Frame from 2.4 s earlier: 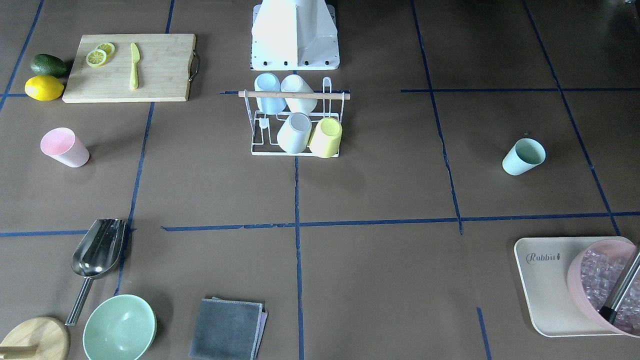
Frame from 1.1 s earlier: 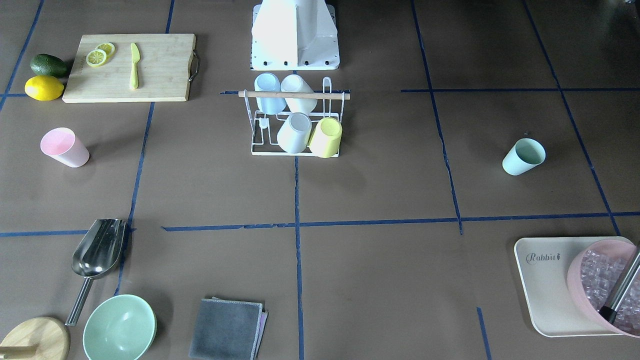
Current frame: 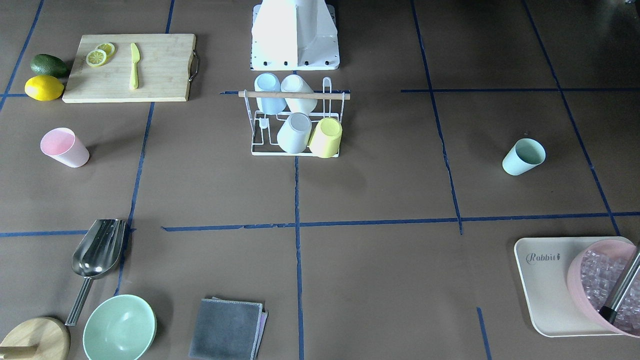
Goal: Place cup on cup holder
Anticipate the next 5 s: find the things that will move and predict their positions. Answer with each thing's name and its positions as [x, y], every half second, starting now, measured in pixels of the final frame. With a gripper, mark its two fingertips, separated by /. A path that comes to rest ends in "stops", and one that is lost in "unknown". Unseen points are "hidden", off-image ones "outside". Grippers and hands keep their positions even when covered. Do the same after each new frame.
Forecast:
robot's left gripper: outside outside/[597, 164] [563, 164]/[524, 155] [532, 156]/[497, 147] [540, 162]/[507, 148] [549, 165]/[517, 150] [548, 170]/[515, 156] [547, 170]/[514, 158] [547, 172]/[515, 161] [545, 173]/[513, 163] [538, 168]/[507, 159]
robot's right gripper: outside [17, 173]/outside [45, 168]/[6, 166] [64, 164]/[26, 163] [83, 159]/[47, 159] [91, 155]/[55, 155] [93, 152]/[59, 153] [95, 149]/[60, 150] [91, 148]/[66, 148] [92, 149]/[66, 149] [89, 155]/[61, 157]

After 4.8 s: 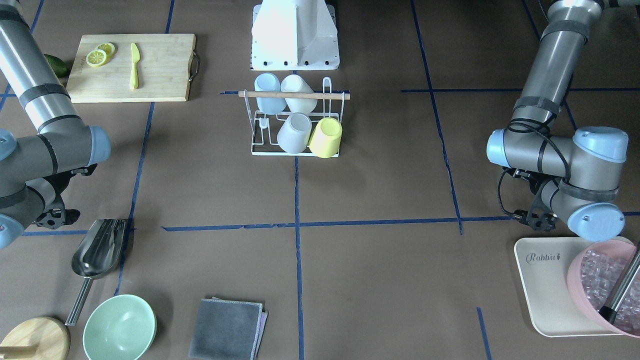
pink cup: hidden hidden [32, 154] [45, 160] [59, 166] [80, 182] [109, 189] [150, 173] [192, 149] [236, 107] [250, 95]
mint green cup: hidden hidden hidden hidden [526, 157] [528, 176] [525, 196] [513, 202] [498, 192] [478, 149] [420, 106]
robot's left gripper: [540, 170]/[509, 161] [536, 164]/[505, 156] [536, 159]/[505, 152] [529, 157]/[507, 152] [533, 154]/[509, 148] [544, 173]/[519, 163] [533, 210]/[510, 192] [512, 229]/[488, 205] [502, 214]/[474, 192] [478, 171]/[453, 147] [399, 131]/[381, 105]
robot's right gripper: [91, 152]/[64, 154] [79, 160]/[49, 164] [60, 166]/[28, 175] [61, 169]/[28, 181] [88, 175]/[56, 190] [112, 188]/[83, 209] [132, 197]/[106, 223] [179, 183]/[155, 213] [226, 139]/[207, 172] [266, 93]/[251, 130] [281, 64]/[268, 98]

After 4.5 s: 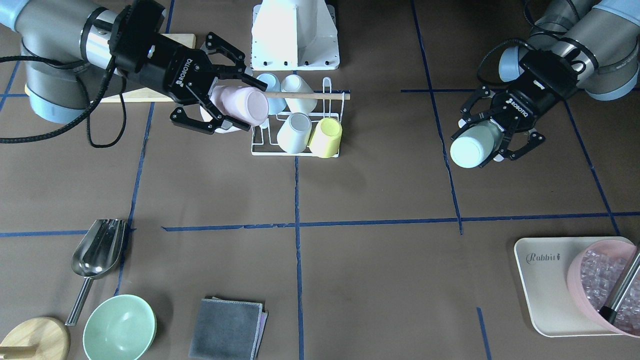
pink cup: [240, 104] [251, 94] [261, 90] [268, 98] [274, 107] [276, 111] [273, 109] [269, 110] [265, 122] [262, 131] [262, 131]
mint green cup: [476, 145] [414, 102] [367, 72] [355, 70] [343, 69] [335, 68] [332, 69] [330, 69] [329, 71] [328, 75] [329, 85]
robot's left gripper: [474, 168]/[449, 144] [392, 127]/[375, 101] [362, 83]/[348, 56] [352, 75]/[340, 51] [334, 83]/[323, 60] [329, 83]/[318, 61] [325, 82]/[315, 60] [324, 83]/[314, 61] [323, 86]/[313, 65] [323, 86]/[314, 64] [331, 86]/[318, 57]
robot's right gripper: [268, 91]/[254, 127] [280, 63]/[268, 96] [278, 87]/[267, 117] [286, 118]/[273, 147] [297, 107]/[286, 135] [294, 101]/[283, 129] [290, 97]/[280, 125] [287, 96]/[276, 128] [286, 92]/[271, 132] [287, 104]/[267, 145] [290, 127]/[264, 168]

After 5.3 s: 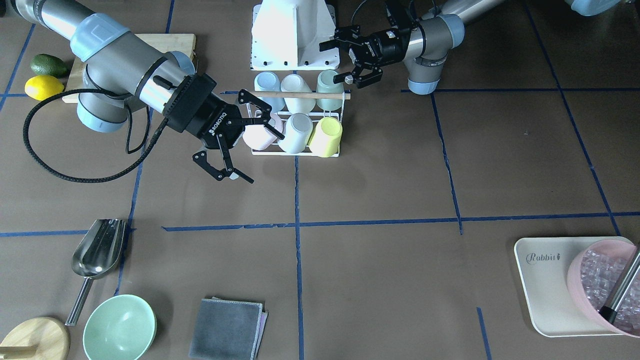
robot's left gripper: [331, 80]/[318, 50] [350, 92]/[330, 58] [388, 157]/[359, 126] [426, 194]/[393, 172] [475, 196]/[438, 182] [569, 174]/[522, 165] [623, 140]/[580, 137] outside outside outside outside
robot's right gripper: [284, 142]/[255, 182] [258, 172]/[224, 208] [232, 197]/[193, 224] [193, 209]/[150, 231] [138, 211]/[93, 229] [51, 211]/[4, 222] outside outside outside outside outside

